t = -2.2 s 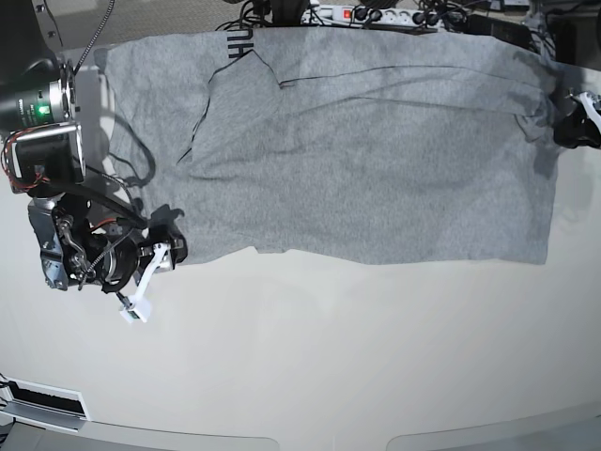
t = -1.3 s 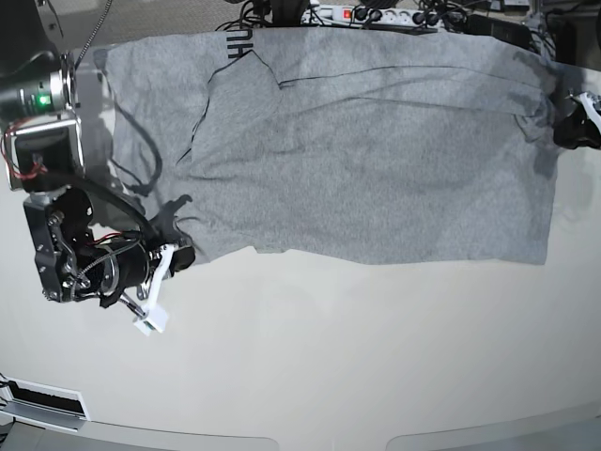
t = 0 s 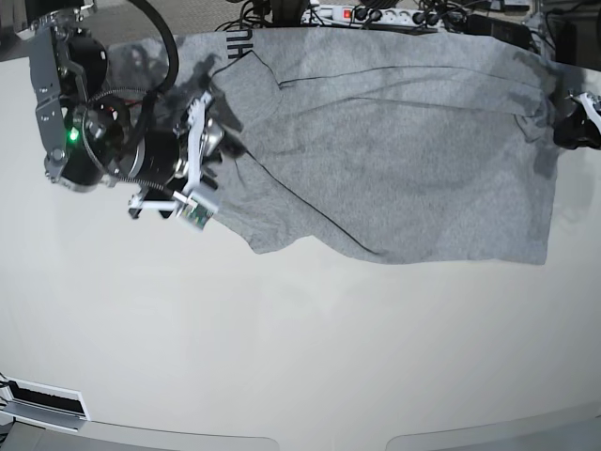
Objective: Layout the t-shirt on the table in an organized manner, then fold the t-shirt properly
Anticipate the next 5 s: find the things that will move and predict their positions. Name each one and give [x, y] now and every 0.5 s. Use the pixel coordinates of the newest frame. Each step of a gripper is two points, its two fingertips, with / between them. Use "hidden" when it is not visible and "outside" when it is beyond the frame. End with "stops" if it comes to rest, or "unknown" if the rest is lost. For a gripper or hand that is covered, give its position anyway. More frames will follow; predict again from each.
grey t-shirt: [348, 138] [346, 139] [344, 140] [342, 141] [337, 146] [333, 150] [330, 157] [331, 163] [331, 163] [322, 170] [308, 176]
robot's left gripper: [563, 135]/[562, 135] [563, 135]/[562, 135] [563, 135]/[562, 135] [563, 135]/[563, 134] [565, 133]/[564, 133] [564, 134]/[564, 133] [564, 134]/[564, 134] [564, 134]/[564, 133] [563, 141]/[562, 140] [563, 147]/[562, 147] [564, 158]/[564, 157]
robot's right gripper: [247, 153]/[223, 187] [215, 200]/[184, 218] [224, 205]/[221, 207] [228, 245]/[226, 247] [231, 303]/[228, 305] [223, 306]/[221, 308] [233, 344]/[231, 346] [175, 350]/[144, 361] [194, 251]/[193, 251] [158, 238]/[157, 239] [139, 215]/[138, 216]

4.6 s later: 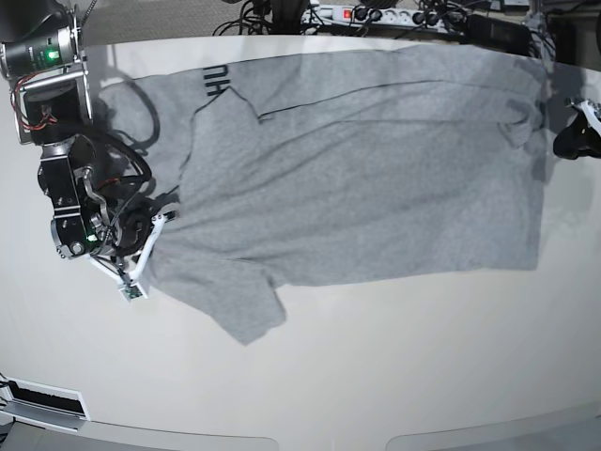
robot's left gripper: [562, 146]/[562, 146] [572, 178]/[572, 178] outside/[596, 224] [559, 244]/[537, 247] [539, 243]/[516, 247] [504, 243]/[485, 244] [512, 244]/[511, 245] [527, 237]/[526, 237] [532, 233]/[531, 233] stops
robot's right gripper: [148, 232]/[147, 233] [145, 218]/[144, 218] [181, 246]/[180, 247] [189, 240]/[188, 240] [188, 237]/[187, 237] [196, 232]/[195, 233] [161, 264]/[129, 275] [151, 260]/[121, 265] [157, 284]/[131, 278] [175, 280]/[147, 275] [173, 293]/[171, 294]

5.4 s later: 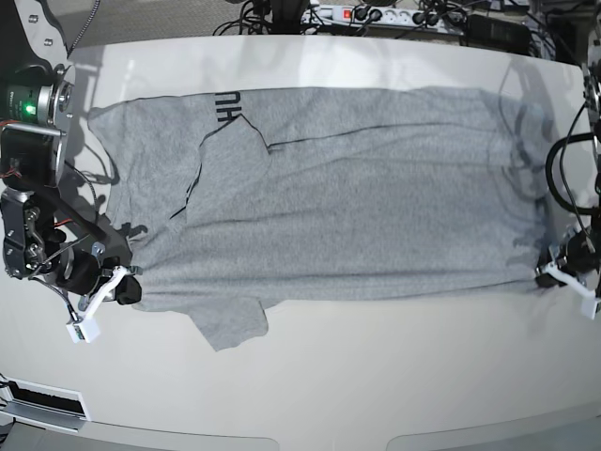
grey t-shirt: [325, 199] [322, 190] [318, 182] [312, 173] [306, 165] [305, 163] [305, 163] [305, 163] [306, 163] [309, 161] [316, 158]
robot's left gripper: [546, 270]/[545, 271] [542, 268]/[541, 269] [547, 248]/[546, 248] [534, 198]/[534, 199] [548, 197]/[547, 197] [550, 187]/[538, 192] [550, 193]/[537, 199] [550, 192]/[537, 198] [551, 196]/[538, 202] stops
robot's right gripper: [139, 303]/[137, 303] [136, 285]/[134, 285] [133, 260]/[131, 261] [127, 245]/[125, 246] [122, 236]/[120, 237] [124, 231]/[91, 249] [159, 273]/[121, 282] [201, 271]/[168, 265] [220, 266]/[215, 266] [233, 266]/[231, 267] [198, 164]/[196, 165]

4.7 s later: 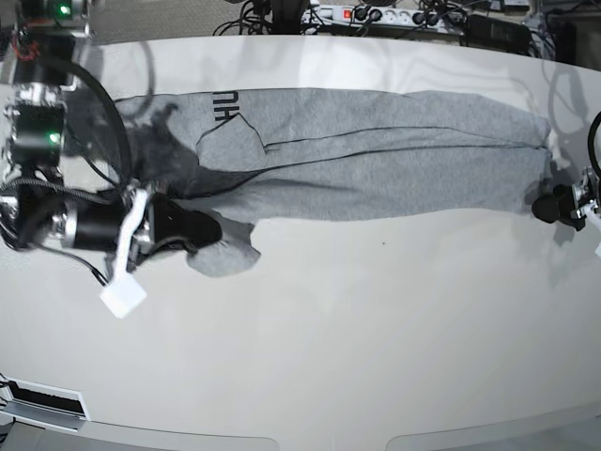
grey t-shirt: [310, 161] [319, 157] [323, 155] [317, 151] [310, 147] stops
robot's left gripper: [551, 198]/[538, 204] [551, 198]/[538, 204] [551, 198]/[538, 204] [554, 203]/[541, 209] [586, 221]/[575, 230] [586, 222]/[575, 232] [584, 223]/[573, 232] [584, 223]/[573, 232] [584, 223]/[573, 232] [585, 222]/[574, 231] [599, 227]/[590, 236]
robot's right gripper: [219, 238]/[218, 239] [192, 149]/[191, 150] [173, 142]/[171, 144] [159, 128]/[157, 130] [149, 142]/[128, 155] [135, 205]/[95, 210] [141, 199]/[136, 200] [134, 190]/[131, 191] [104, 189]/[101, 189] [112, 201]/[97, 206] [153, 202]/[152, 203]

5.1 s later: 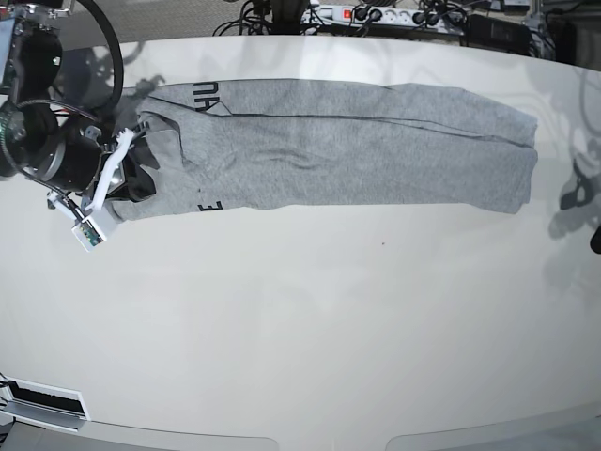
grey t-shirt: [310, 147] [310, 147] [310, 147] [310, 147] [309, 146] [333, 151] [364, 158] [359, 158] [327, 157] [316, 157] [318, 155]
robot's left gripper: outside/[595, 238] [582, 158]/[575, 169] [543, 147]/[535, 158] [530, 155]/[518, 162] [499, 148]/[497, 149] [543, 166]/[540, 167] [581, 184]/[578, 184] [541, 168]/[539, 166] [470, 183]/[468, 181] [449, 184]/[446, 182] [450, 194]/[450, 194]
robot's right gripper: [158, 196]/[157, 197] [160, 170]/[159, 170] [161, 166]/[160, 166] [163, 165]/[162, 166] [164, 166]/[163, 166] [170, 198]/[169, 199] [169, 200]/[168, 200] [186, 199]/[185, 200] [188, 199]/[187, 199] [188, 198]/[187, 198] [180, 212]/[178, 213]

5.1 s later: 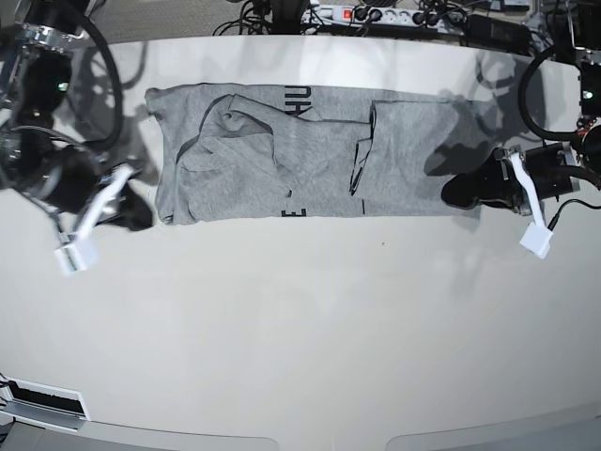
grey t-shirt: [319, 154] [319, 154] [320, 154] [322, 154] [310, 156] [256, 155] [280, 156] [303, 157] [317, 158] stops
robot's left gripper: [453, 193]/[453, 192] [470, 204]/[470, 204] [481, 204]/[481, 203] [482, 203]/[481, 203] [492, 204]/[492, 204] [503, 202]/[503, 202] [503, 201]/[503, 201] [503, 202]/[503, 201] [503, 200]/[502, 200] [452, 159]/[451, 159] [350, 78]/[350, 77]
robot's right gripper: [155, 226]/[154, 227] [123, 183]/[93, 178] [190, 155]/[170, 151] [221, 153]/[202, 153] [188, 170]/[185, 171] [113, 197]/[109, 201] [219, 199]/[215, 203] [363, 136]/[358, 143] [400, 119]/[373, 184] [313, 196]/[312, 198] [267, 256]/[266, 258]

